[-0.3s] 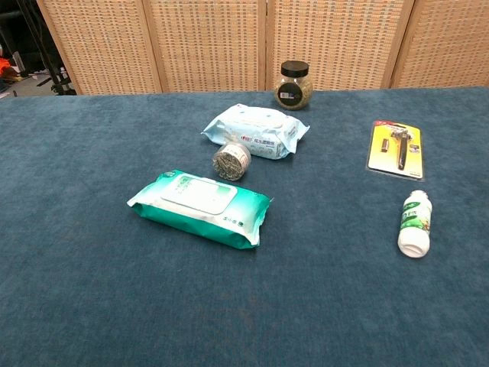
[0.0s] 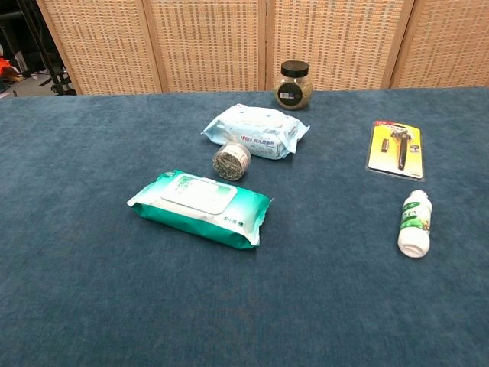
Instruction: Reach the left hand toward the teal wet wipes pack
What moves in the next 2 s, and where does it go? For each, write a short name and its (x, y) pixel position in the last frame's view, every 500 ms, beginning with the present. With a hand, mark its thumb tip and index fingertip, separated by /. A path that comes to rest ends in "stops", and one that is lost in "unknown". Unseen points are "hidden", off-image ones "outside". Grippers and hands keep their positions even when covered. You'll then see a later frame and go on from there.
left robot hand: outside outside outside (132, 124)/(169, 109) (189, 149)/(219, 136)

